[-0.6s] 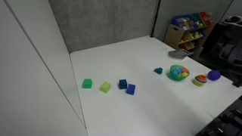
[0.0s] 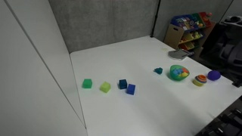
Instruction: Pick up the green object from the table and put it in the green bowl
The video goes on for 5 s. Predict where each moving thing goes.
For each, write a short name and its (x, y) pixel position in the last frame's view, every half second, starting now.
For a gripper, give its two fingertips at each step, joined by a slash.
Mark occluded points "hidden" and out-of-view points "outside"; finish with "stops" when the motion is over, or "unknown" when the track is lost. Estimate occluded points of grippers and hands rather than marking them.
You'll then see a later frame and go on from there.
gripper: outside outside (215, 50)/(204, 53) (193, 50)/(184, 54) (177, 51)/(169, 55) (170, 52)/(163, 56) (169, 55)/(162, 59) (167, 63)/(161, 68) (167, 66)/(161, 72) (165, 67)/(159, 73) (164, 68)/(159, 74)

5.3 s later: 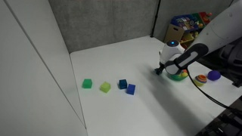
small teal-green toy: (158, 71) (158, 70) (159, 69) (160, 65) (166, 62) (175, 62) (182, 63) (182, 66) (181, 65) (180, 65) (178, 65)
gripper: (164, 68)/(159, 74) (163, 69)/(160, 72) (163, 69)/(161, 71) (163, 65)/(161, 67) (168, 58)/(166, 60) (180, 57)/(178, 59) (187, 63)/(185, 65) (187, 65)/(185, 67) (187, 64)/(183, 67) (189, 62)/(181, 68) (187, 62)/(180, 68)

